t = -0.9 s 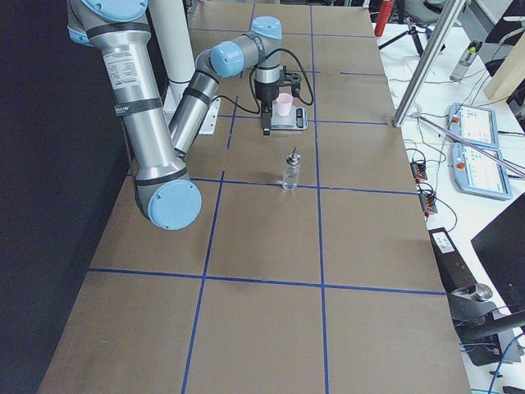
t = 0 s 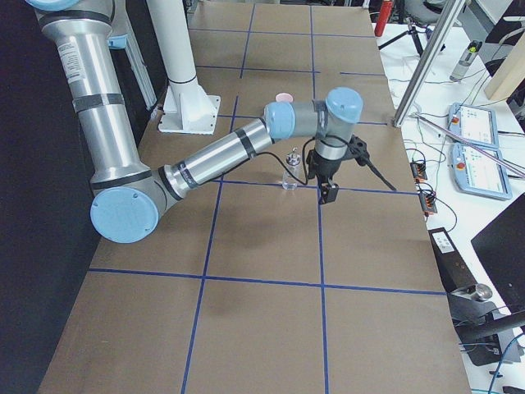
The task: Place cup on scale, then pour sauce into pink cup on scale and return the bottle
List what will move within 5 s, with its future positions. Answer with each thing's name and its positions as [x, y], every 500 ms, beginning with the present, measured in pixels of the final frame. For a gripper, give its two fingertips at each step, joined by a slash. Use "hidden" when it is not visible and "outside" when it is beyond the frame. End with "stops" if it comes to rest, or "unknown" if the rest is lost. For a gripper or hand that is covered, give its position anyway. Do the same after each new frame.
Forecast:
robot's right gripper: [314, 193]/[326, 218] [310, 235]/[321, 262] [306, 242]/[314, 270] [299, 249]/[305, 278] [294, 256]/[299, 285] stops

